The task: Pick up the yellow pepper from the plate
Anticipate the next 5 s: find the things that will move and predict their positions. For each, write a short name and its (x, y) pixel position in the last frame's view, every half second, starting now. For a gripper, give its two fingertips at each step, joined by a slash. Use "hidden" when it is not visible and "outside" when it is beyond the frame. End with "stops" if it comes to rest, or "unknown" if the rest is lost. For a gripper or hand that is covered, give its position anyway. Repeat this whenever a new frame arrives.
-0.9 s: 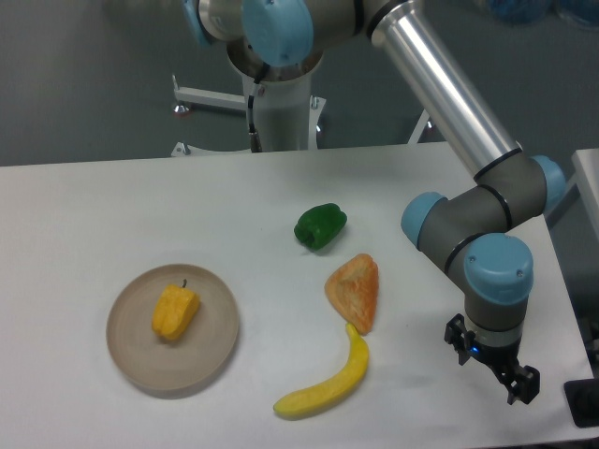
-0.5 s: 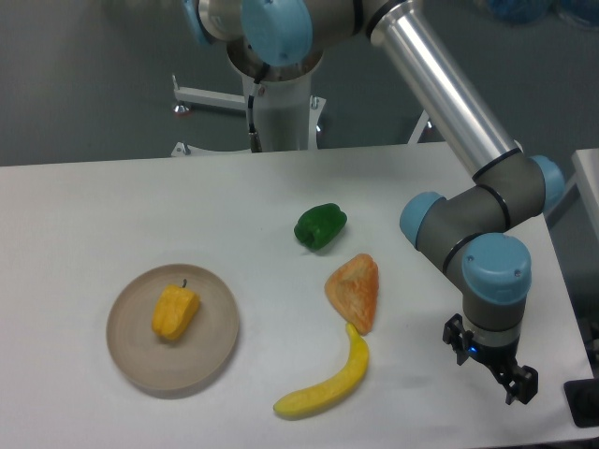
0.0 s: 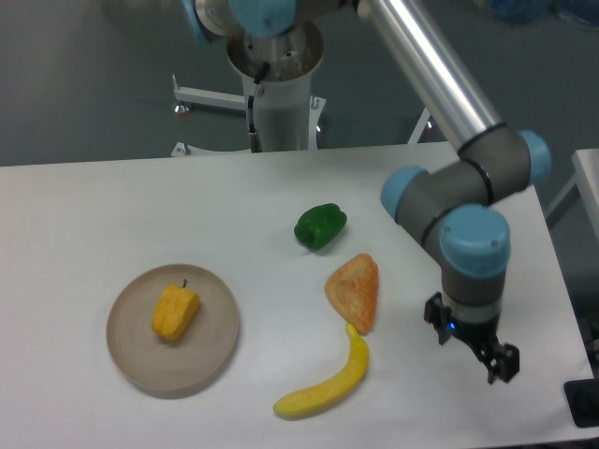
yellow pepper: (175, 311) (175, 311) (175, 311) (175, 311) (175, 311) (175, 311) (172, 311) (180, 310) (250, 302) (354, 281) (384, 274)
gripper: (493, 381)/(448, 345) (429, 322)/(381, 293) (300, 298)/(249, 281) (226, 290)/(177, 273) (207, 298)/(161, 280) (195, 302)/(151, 283) (186, 305)/(158, 292) (183, 305)/(162, 295) (264, 297)/(242, 287) (384, 274)/(362, 262) (408, 268)/(387, 255)

